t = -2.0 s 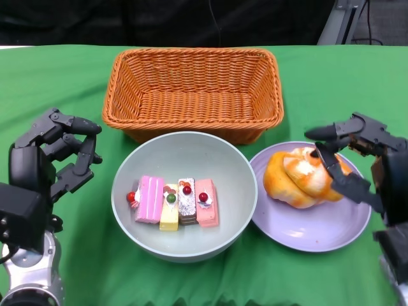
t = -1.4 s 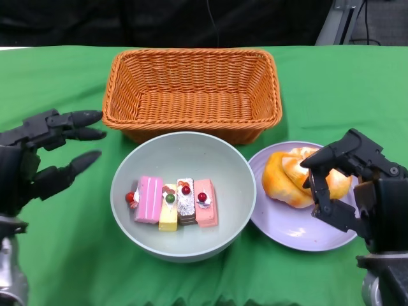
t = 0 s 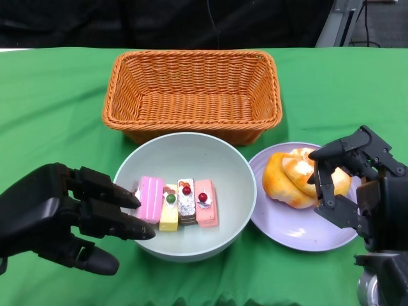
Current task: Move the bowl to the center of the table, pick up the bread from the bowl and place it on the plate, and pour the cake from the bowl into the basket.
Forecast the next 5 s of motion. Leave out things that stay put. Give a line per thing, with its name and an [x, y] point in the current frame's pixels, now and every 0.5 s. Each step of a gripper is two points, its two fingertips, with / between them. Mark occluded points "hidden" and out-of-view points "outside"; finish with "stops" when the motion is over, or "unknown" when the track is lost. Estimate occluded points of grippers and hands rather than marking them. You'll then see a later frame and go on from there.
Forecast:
magenta striped cake slice: [147, 200] [147, 200] [147, 200] [147, 200] [147, 200] [147, 200] [147, 200] [147, 200] [148, 200] [153, 196] [155, 193]
yellow cake slice: [169, 208] [169, 208] [169, 208] [169, 208] [169, 208] [169, 208] [169, 208] [169, 208] [170, 208] [174, 204] [176, 202]
left robot gripper: [117, 267]/[154, 234] [117, 268]/[155, 241] [122, 263]/[157, 238] [126, 265]/[160, 240] [128, 262]/[161, 239] [131, 260]/[163, 237] [134, 257]/[164, 234] [136, 259]/[164, 237] [138, 263]/[165, 242] [144, 262]/[174, 235] [147, 260]/[177, 235]
right robot gripper: [317, 162]/[309, 156] [317, 168]/[309, 163] [316, 170]/[307, 165] [315, 173]/[307, 169] [315, 175]/[307, 170] [316, 176]/[306, 171] stops

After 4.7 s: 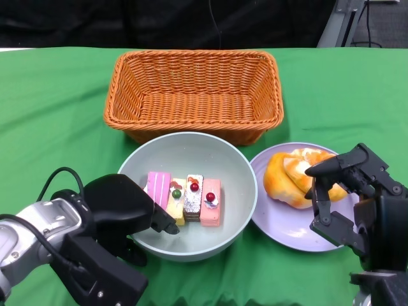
pale green bowl: [186, 196] [186, 195] [185, 190] [181, 185] [177, 170] [173, 151] [170, 133] [170, 113] [173, 84] [190, 61] [208, 41]
magenta striped cake slice: [155, 194] [155, 193] [154, 190] [151, 188] [146, 174] [141, 158] [138, 142] [137, 123] [140, 99] hidden hidden
yellow cake slice: [176, 202] [176, 201] [174, 197] [173, 194] [170, 180] [166, 164] [164, 148] [166, 129] [168, 103] hidden hidden
chocolate cake slice: [193, 198] [193, 197] [192, 193] [189, 188] [186, 174] [182, 157] [181, 140] [183, 120] [185, 93] [201, 70] [214, 51]
salmon pink cake slice: [210, 202] [210, 202] [209, 197] [207, 190] [204, 175] [202, 157] [202, 140] [205, 120] [206, 91] [221, 64] [233, 43]
left robot gripper: [146, 261]/[178, 232] [147, 258]/[176, 237] [151, 253]/[173, 240] [154, 249]/[171, 236] [153, 236]/[167, 220] [152, 221]/[161, 203] [151, 207]/[158, 189] [152, 193]/[159, 176] [160, 162]/[164, 140] [185, 130]/[187, 95] [210, 98]/[208, 55]
right robot gripper: [315, 177]/[305, 172] [316, 179]/[306, 174] [318, 182]/[306, 176] [320, 180]/[308, 174] [320, 180]/[308, 174] [320, 180]/[308, 174] [315, 184]/[304, 177] [304, 195]/[293, 188] [289, 214]/[281, 210] [280, 226]/[273, 226] [273, 236]/[266, 241]

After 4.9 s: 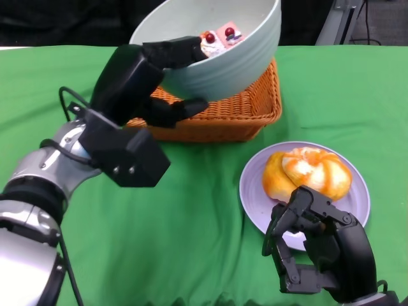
pale green bowl: [205, 42] [219, 35] [234, 27] [238, 21] [227, 17] [216, 13] [217, 8] [226, 2] [235, 3] [211, 29] [182, 68]
chocolate cake slice: [214, 51] hidden hidden hidden hidden [212, 110] [212, 110] [212, 110] [212, 110] [212, 110] hidden
salmon pink cake slice: [233, 43] hidden hidden hidden hidden [240, 110] stops
left robot gripper: [207, 104]/[207, 59] [220, 74]/[210, 39] [233, 43]/[214, 18] [230, 21]/[211, 6] [204, 12]/[200, 6] [178, 4]/[189, 6] [179, 0]/[188, 4] [202, 3]/[194, 0] [229, 30]/[209, 1] [201, 93]/[202, 53] [169, 151]/[176, 134]
right robot gripper: [273, 236]/[266, 239] [271, 238]/[264, 247] [268, 241]/[261, 255] [266, 243]/[259, 260] [265, 245]/[258, 262] [264, 247]/[257, 264] [264, 248]/[257, 265] [263, 248]/[256, 265] [263, 248]/[256, 265] [264, 247]/[257, 263] [269, 245]/[262, 263]

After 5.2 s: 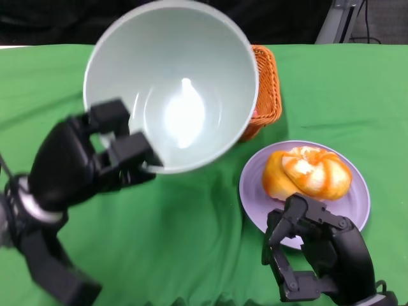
pale green bowl: [171, 87] [162, 151] [155, 203] [153, 203] [149, 201] [151, 200] [160, 197] [165, 195] stops
left robot gripper: [156, 175]/[163, 166] [144, 231]/[151, 222] [134, 276]/[143, 266] [134, 274]/[148, 263] [132, 277]/[158, 246] [133, 294]/[162, 212] [149, 255]/[171, 204] [166, 219]/[179, 216] [178, 224]/[184, 244] [183, 244]/[185, 262] [182, 247]/[182, 264]
right robot gripper: [272, 244]/[264, 263] [272, 245]/[265, 266] [272, 247]/[267, 268] [272, 248]/[267, 269] [272, 248]/[267, 270] [272, 248]/[267, 270] [273, 245]/[268, 267] [272, 241]/[267, 263] [265, 243]/[261, 261] [258, 251]/[254, 266] [256, 256]/[252, 270]

